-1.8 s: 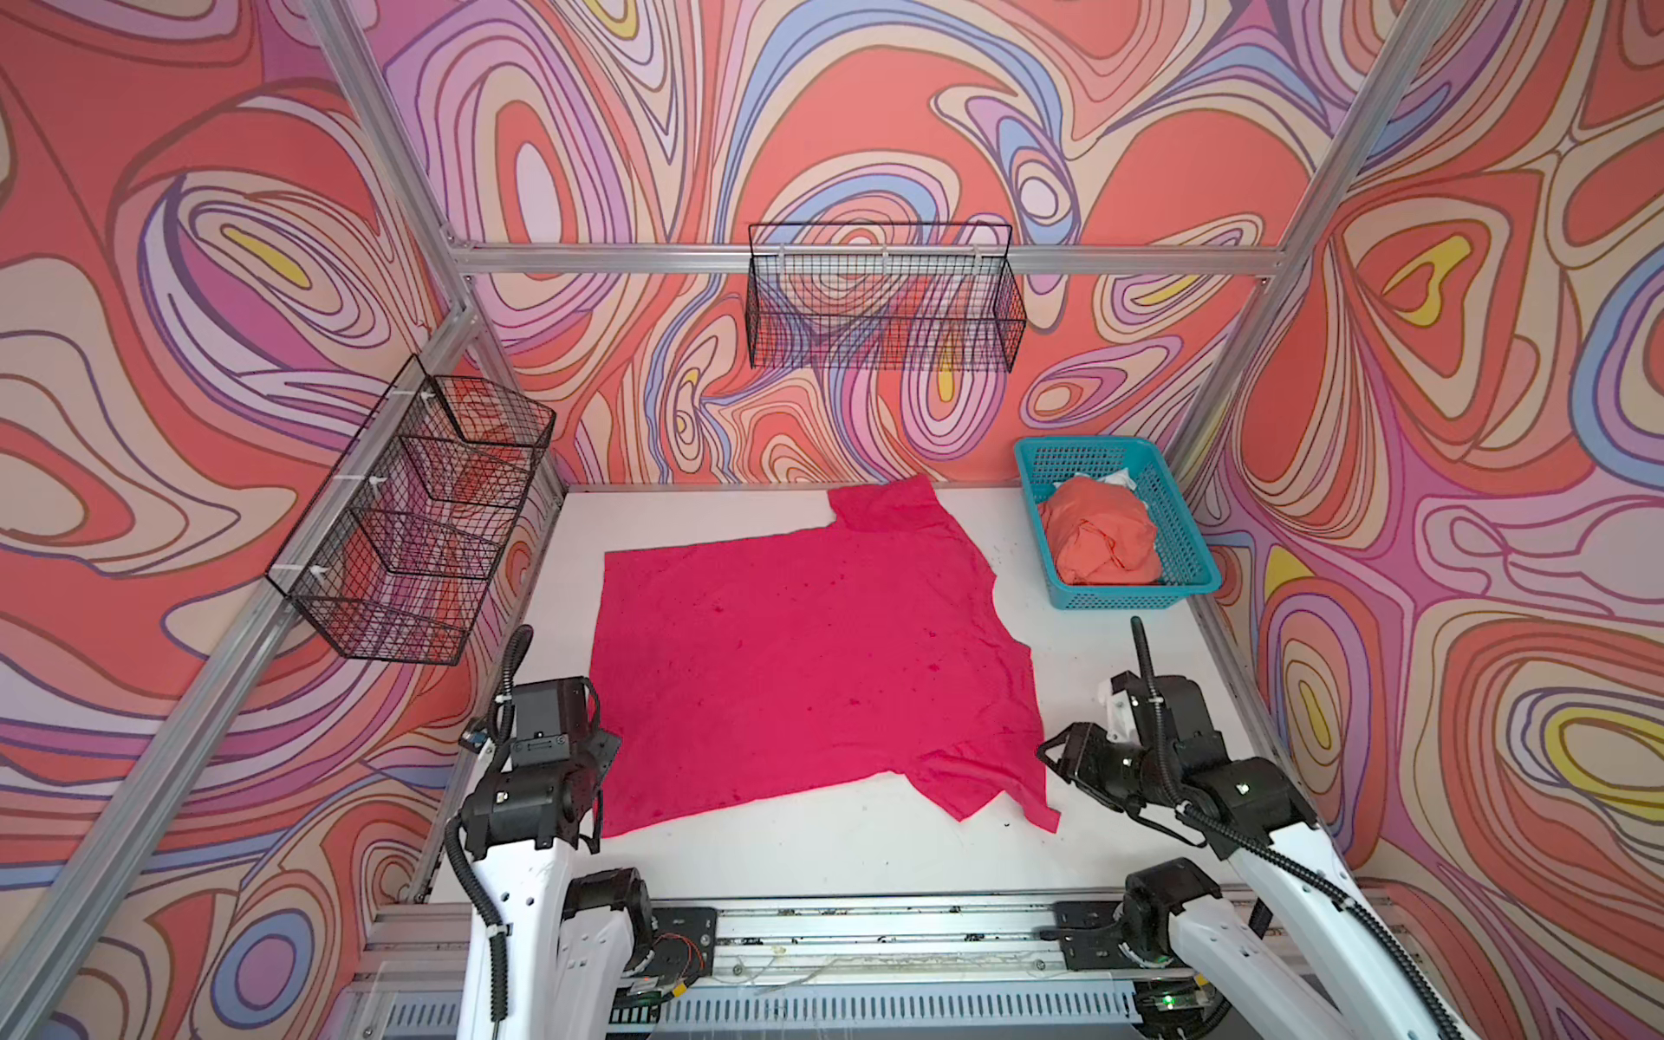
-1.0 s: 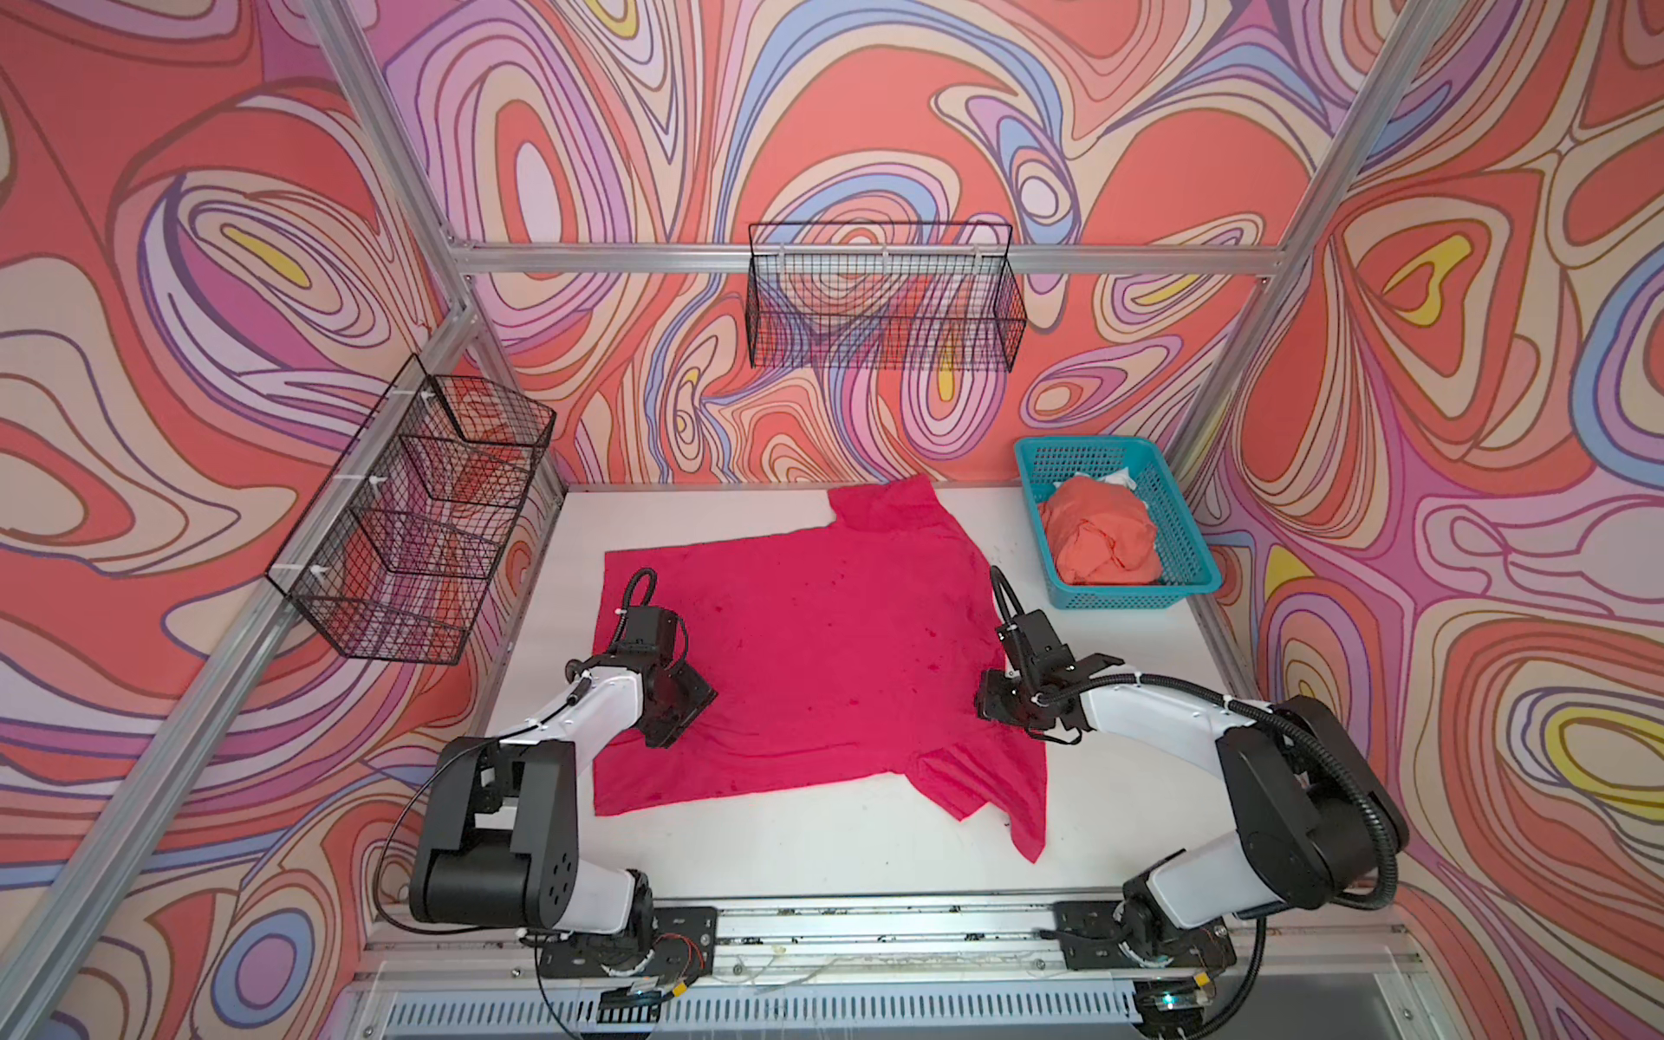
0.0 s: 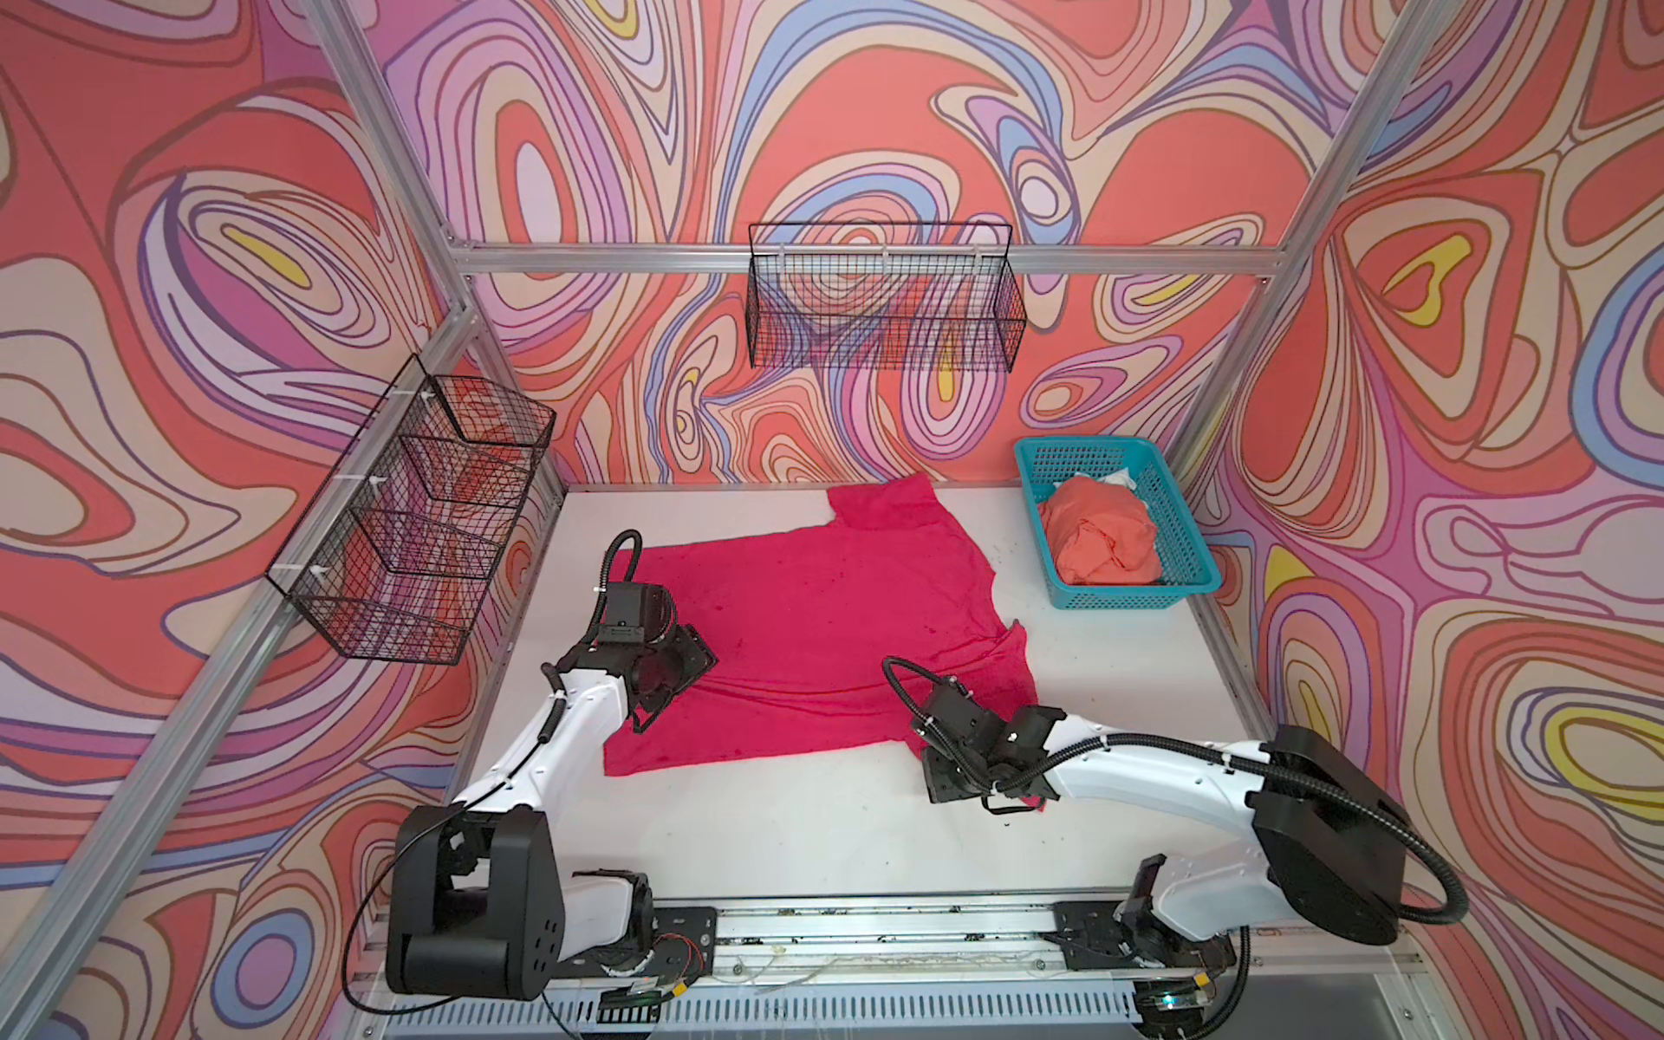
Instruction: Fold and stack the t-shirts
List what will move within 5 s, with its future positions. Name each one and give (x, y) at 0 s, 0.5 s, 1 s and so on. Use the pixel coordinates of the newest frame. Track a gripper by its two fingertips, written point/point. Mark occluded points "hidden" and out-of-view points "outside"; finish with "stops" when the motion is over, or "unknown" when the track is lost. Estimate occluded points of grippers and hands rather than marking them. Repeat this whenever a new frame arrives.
robot's left gripper: (680, 681)/(711, 653) (677, 682)/(709, 654) (674, 684)/(707, 656) (674, 683)/(708, 655) (674, 684)/(706, 656) (673, 684)/(707, 657) (673, 684)/(707, 657) (676, 693)/(710, 666) (671, 696)/(706, 669) (674, 716)/(710, 691) (679, 688)/(713, 664)
robot's right gripper: (928, 777)/(964, 771) (935, 782)/(943, 780) (912, 834)/(925, 828) (933, 826)/(961, 819) (930, 829)/(954, 821) (934, 828)/(936, 827) (908, 834)/(944, 822) (989, 827)/(1023, 829) (994, 820)/(1033, 821) (1056, 769)/(1094, 770) (958, 643)/(994, 644)

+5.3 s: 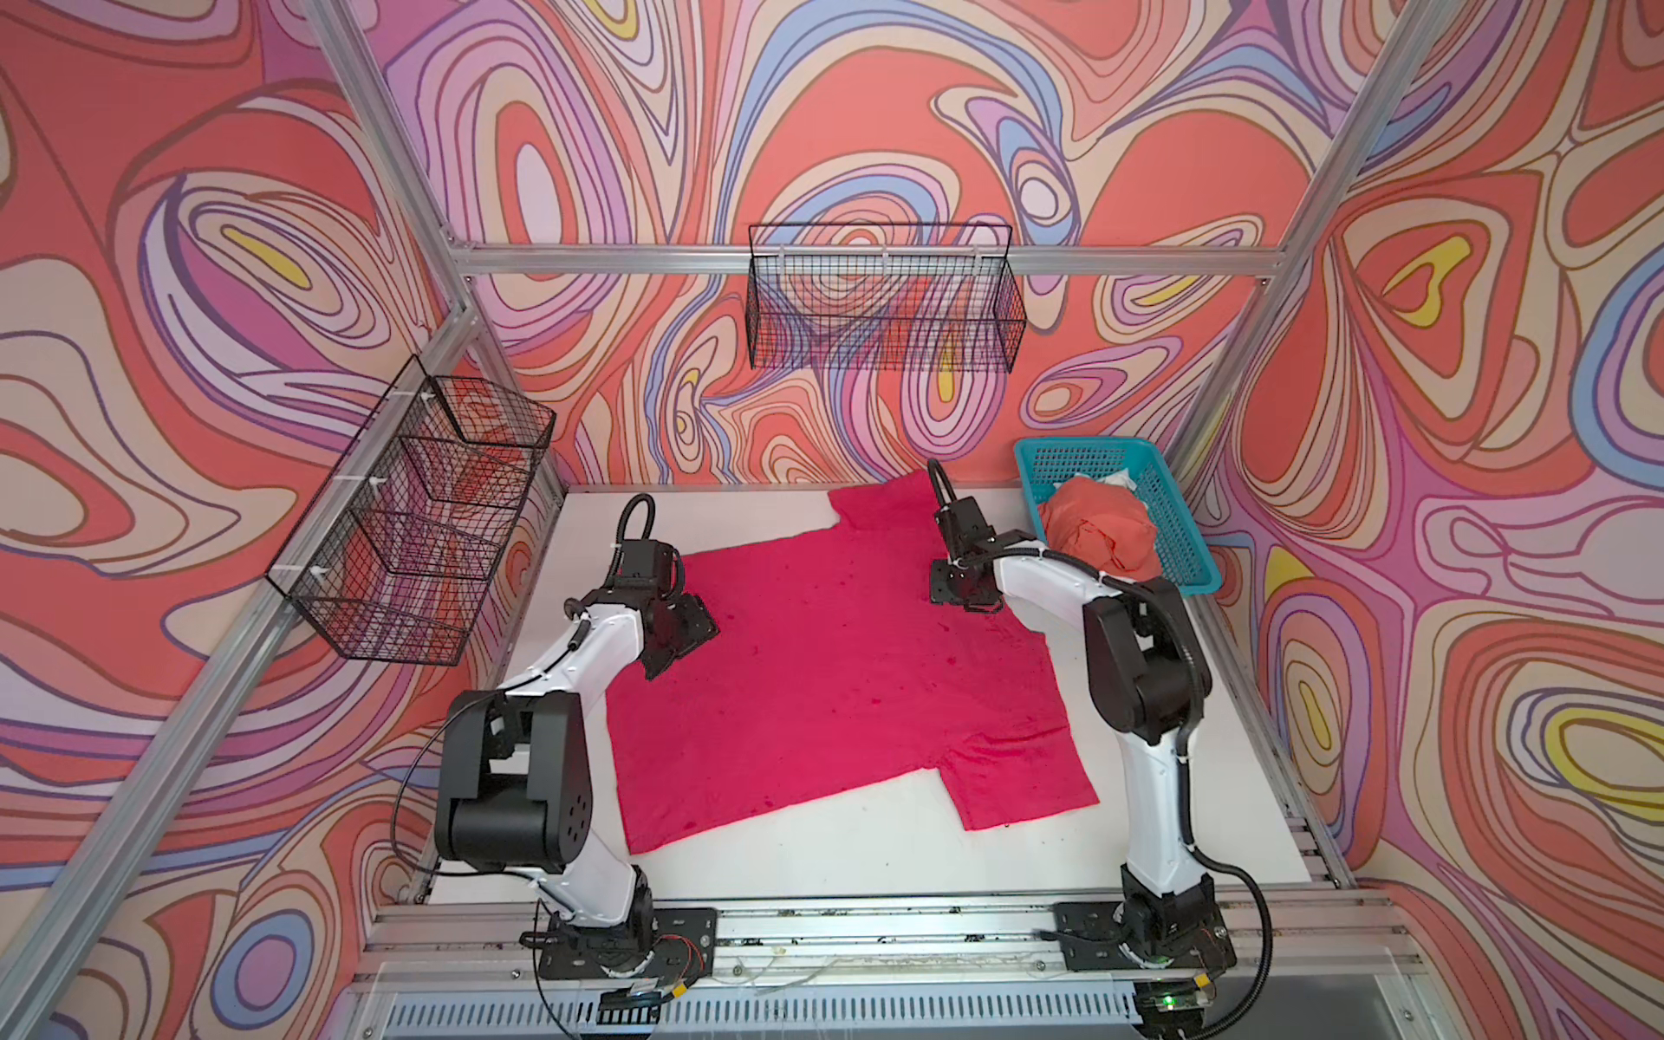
magenta t-shirt: (829, 668) (829, 668) (832, 677) (834, 693) (835, 697) (836, 701) (838, 708) stops
robot's left gripper: (678, 649)/(711, 626) (681, 627)/(711, 606) (682, 645)/(709, 626) (682, 666)/(709, 645) (674, 611)/(703, 591) (678, 624)/(704, 604) (676, 656)/(703, 634) (672, 670)/(700, 648) (670, 645)/(699, 622) stops
robot's right gripper: (934, 588)/(965, 589) (916, 537)/(943, 536) (927, 573)/(955, 571) (935, 620)/(963, 617) (926, 577)/(956, 575) (922, 575)/(950, 573) (936, 617)/(965, 616) (931, 617)/(961, 617) (925, 557)/(954, 558) (885, 583)/(913, 580) (921, 555)/(950, 555)

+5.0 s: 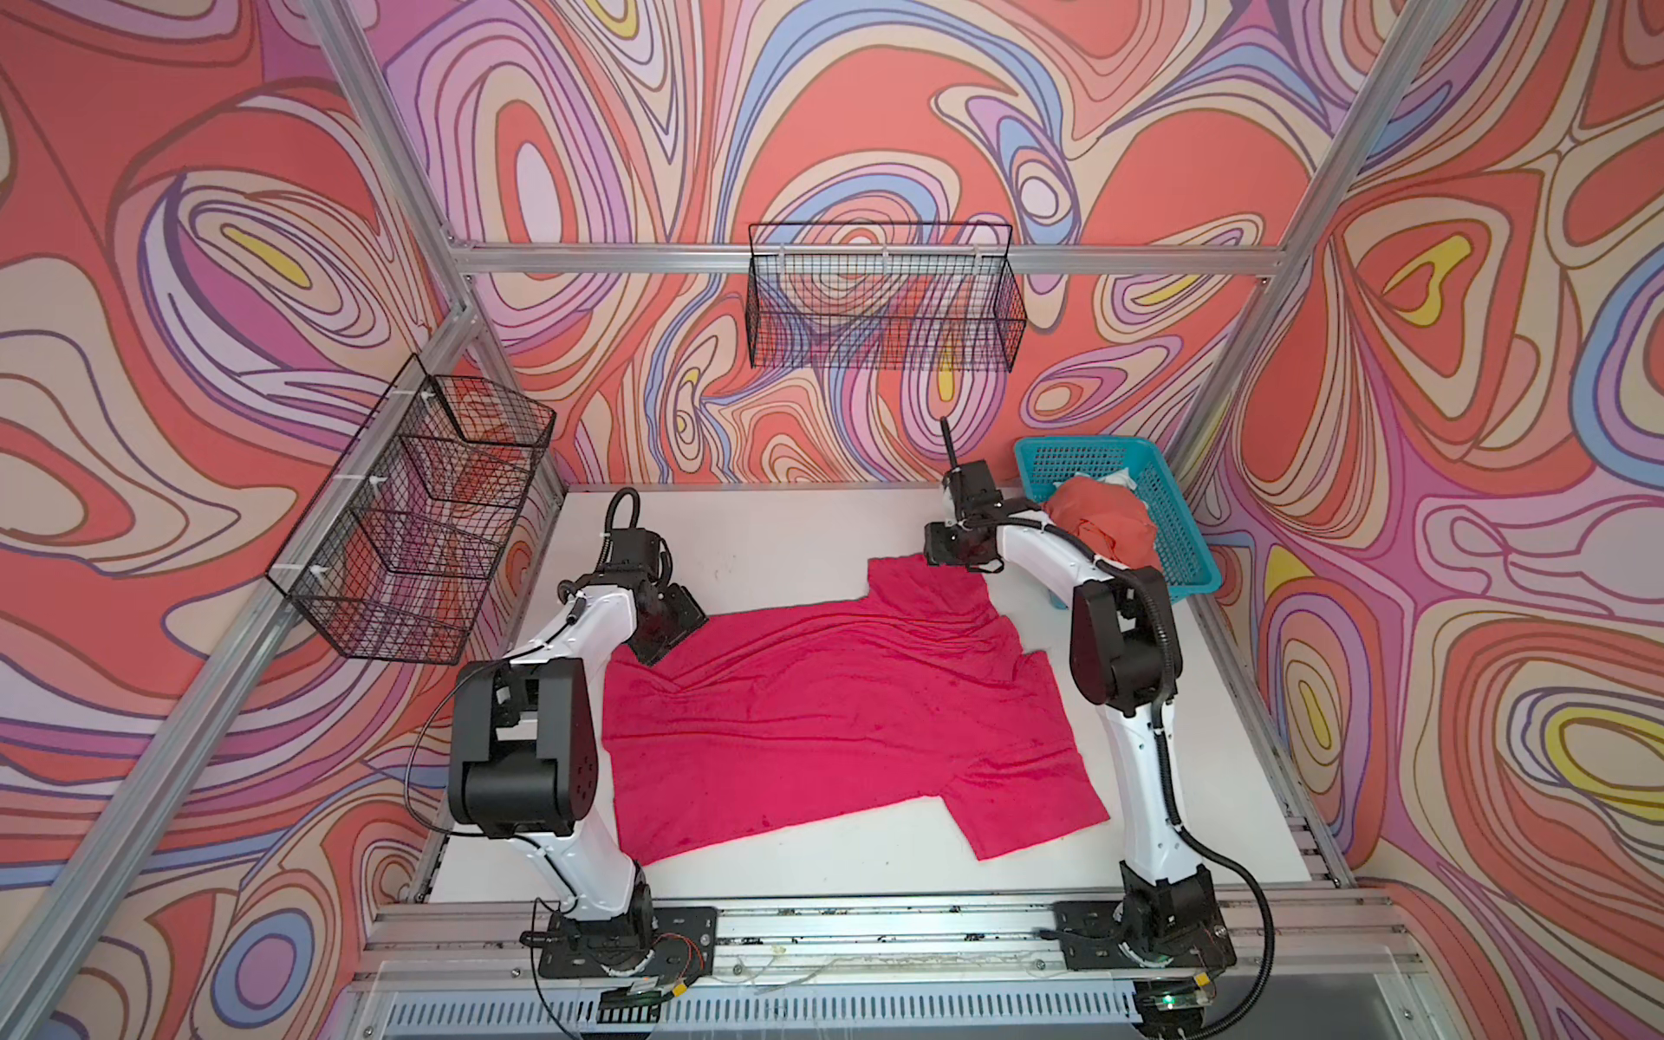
robot's left gripper: (670, 646)/(700, 621) (671, 642)/(703, 615) (674, 639)/(705, 612) (674, 638)/(706, 611) (675, 639)/(706, 611) (674, 641)/(705, 613) (614, 619)/(641, 594) (613, 619)/(628, 607) (613, 622)/(623, 614) stops
robot's right gripper: (927, 551)/(956, 550) (956, 545)/(977, 546) (961, 546)/(975, 547) (970, 541)/(985, 544) stops

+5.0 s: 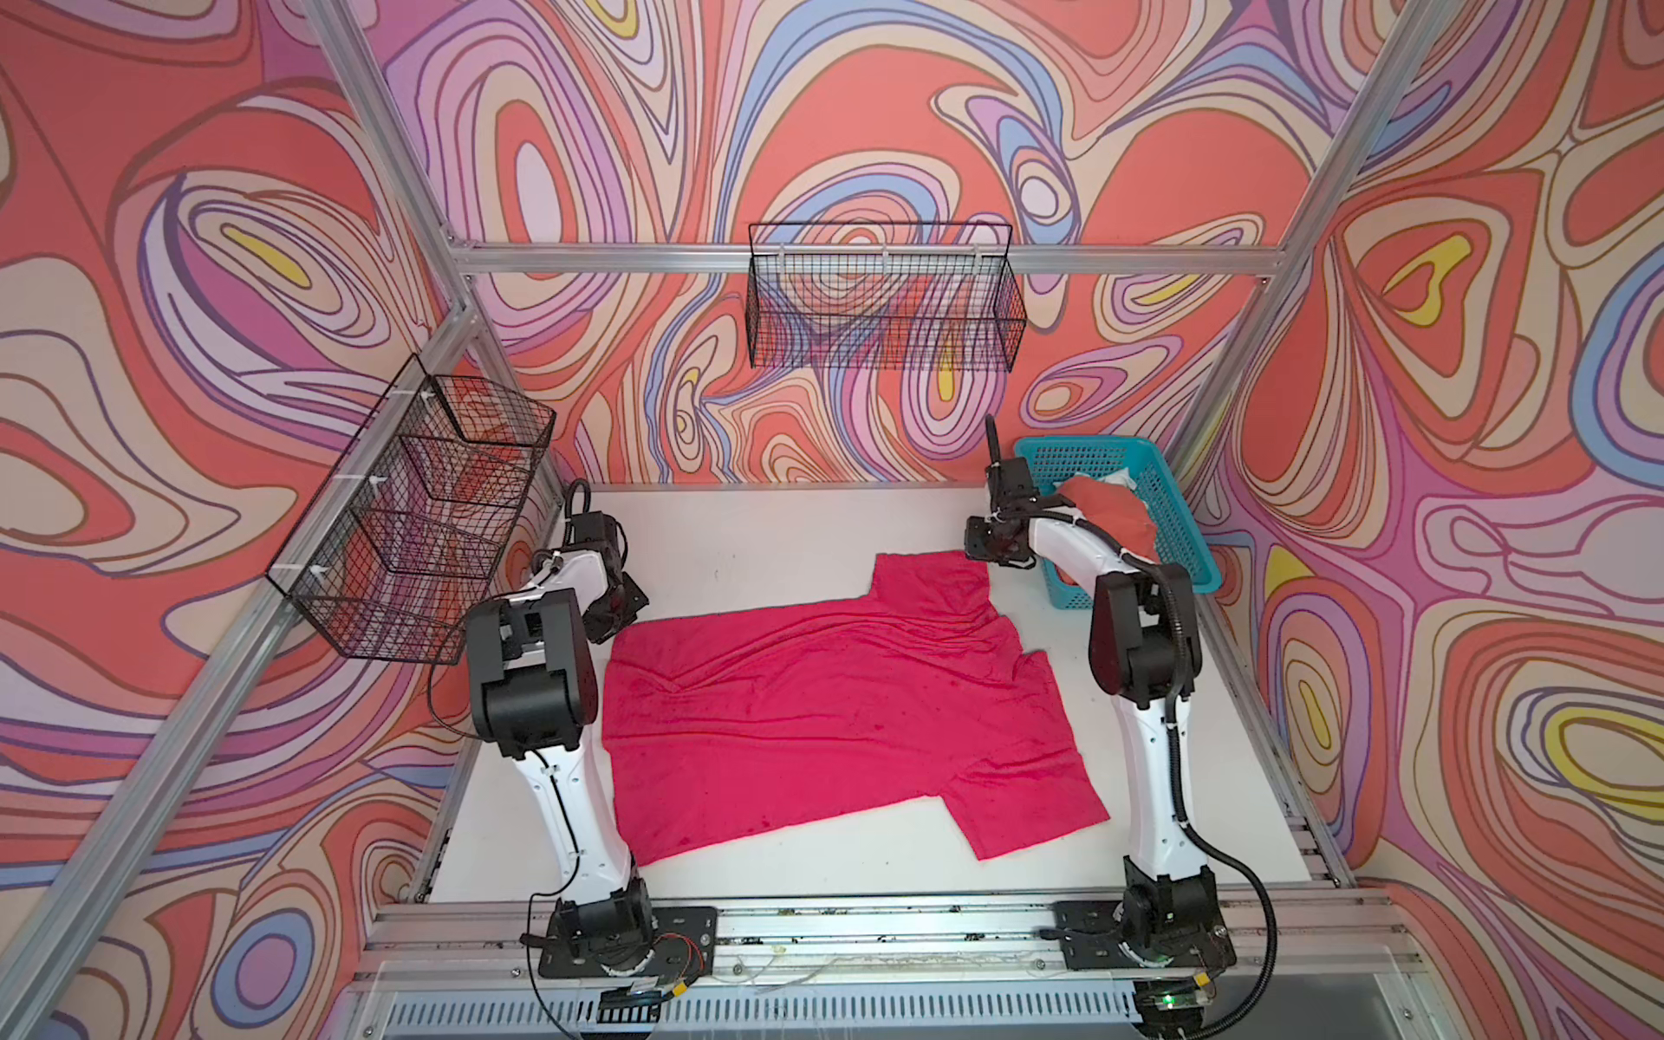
magenta t-shirt: (842, 715) (841, 694) (839, 671) (838, 659) (840, 670) (840, 681) stops
robot's left gripper: (618, 626)/(620, 624) (631, 584)/(632, 583) (622, 509)/(623, 509) (628, 505)/(628, 505) (641, 557)/(641, 557) (629, 584)/(629, 584) (630, 596)/(630, 596) (626, 583)/(627, 583) (632, 611)/(632, 611) (627, 623)/(627, 623) (626, 632)/(626, 632)
robot's right gripper: (979, 550)/(979, 550) (988, 509)/(988, 509) (998, 445)/(998, 445) (991, 432)/(991, 432) (986, 512)/(986, 512) (1006, 520)/(1006, 520) (1009, 540)/(1009, 540) (1020, 533)/(1020, 533) (1025, 571)/(1025, 571) (1024, 616)/(1024, 616) (1027, 627)/(1027, 627)

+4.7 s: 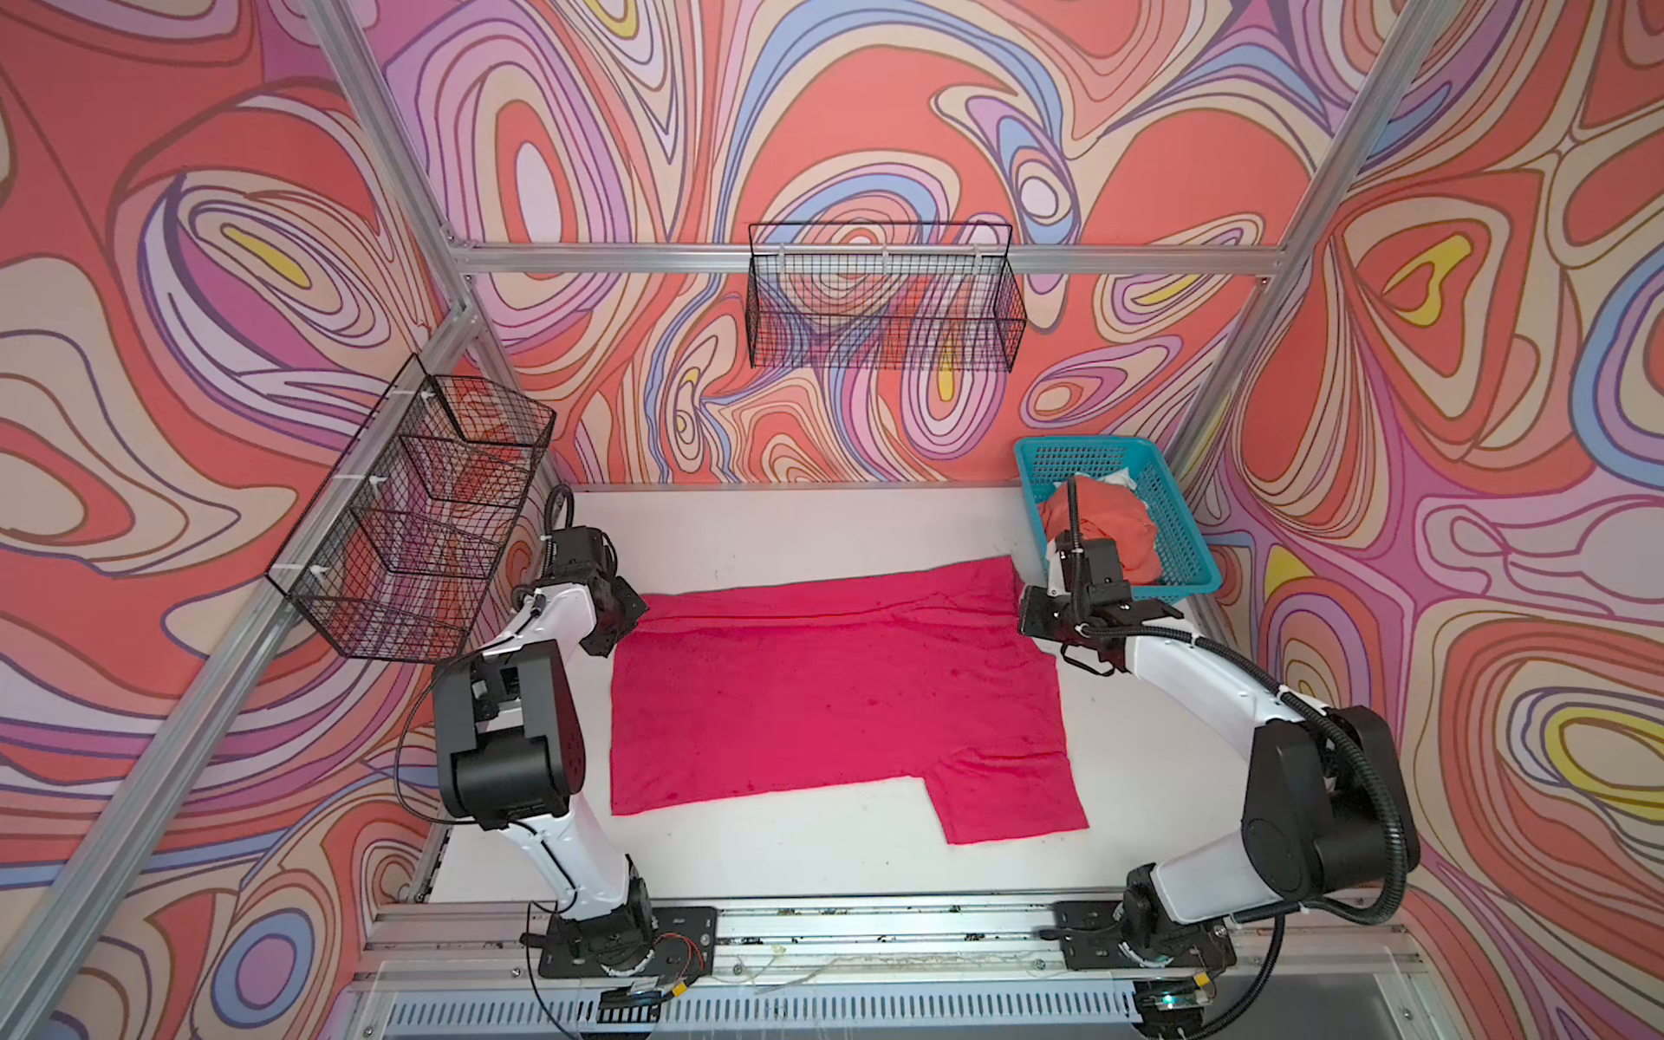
robot's left gripper: (624, 624)/(624, 623) (628, 638)/(628, 638) (630, 647)/(631, 647) (624, 628)/(624, 627) (623, 638)/(624, 638) (610, 655)/(644, 628) (659, 643)/(691, 620) stops
robot's right gripper: (1026, 612)/(1026, 612) (1027, 633)/(1027, 633) (1027, 647)/(1027, 647) (1032, 631)/(1032, 631) (1037, 628)/(1037, 628) (1015, 651)/(1041, 657) (932, 605)/(960, 607) (920, 605)/(950, 605) (927, 606)/(943, 605) stops

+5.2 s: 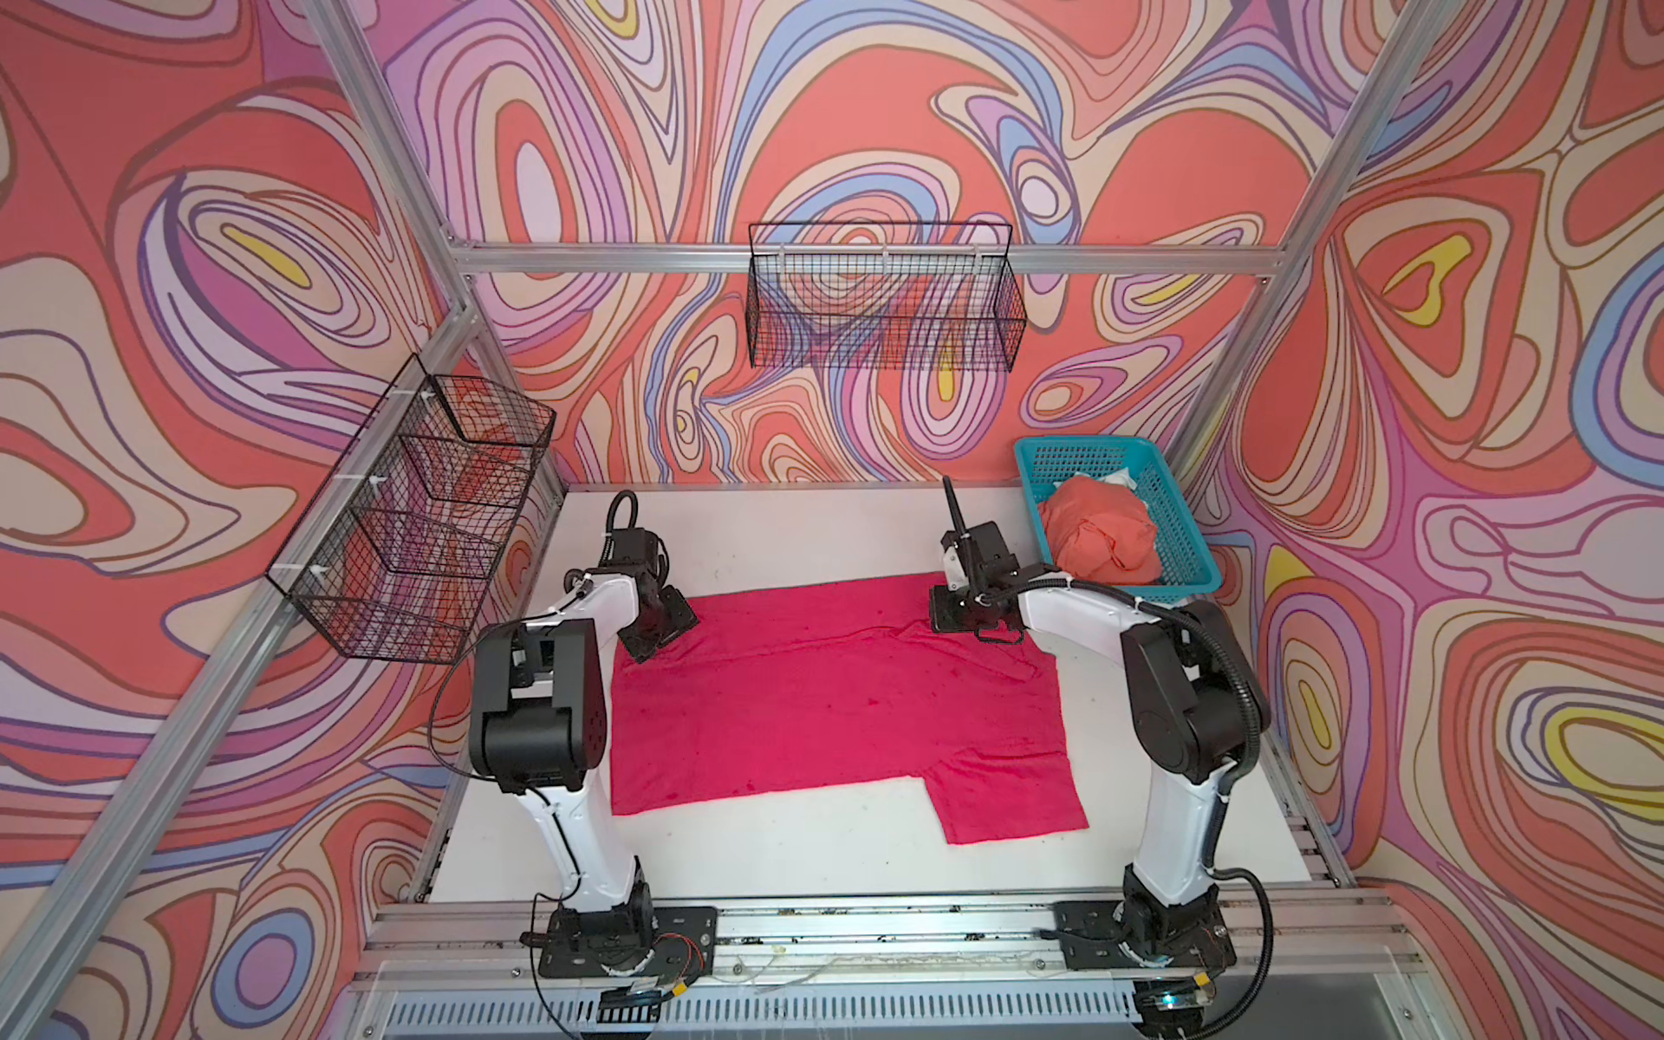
robot's left gripper: (657, 647)/(688, 625) (657, 647)/(688, 625) (657, 647)/(688, 625) (660, 647)/(691, 625) (662, 633)/(693, 612) (656, 635)/(685, 613) (670, 593)/(700, 573) (665, 601)/(692, 580) (654, 602)/(679, 581) (665, 614)/(696, 590) (673, 644)/(702, 620)
robot's right gripper: (933, 617)/(933, 617) (929, 656)/(929, 656) (906, 673)/(916, 674) (894, 662)/(916, 662) (949, 578)/(973, 580) (978, 588)/(1004, 592) (965, 553)/(992, 557) (974, 561)/(999, 566) (981, 554)/(1007, 559) (953, 530)/(983, 533) (955, 625)/(983, 629)

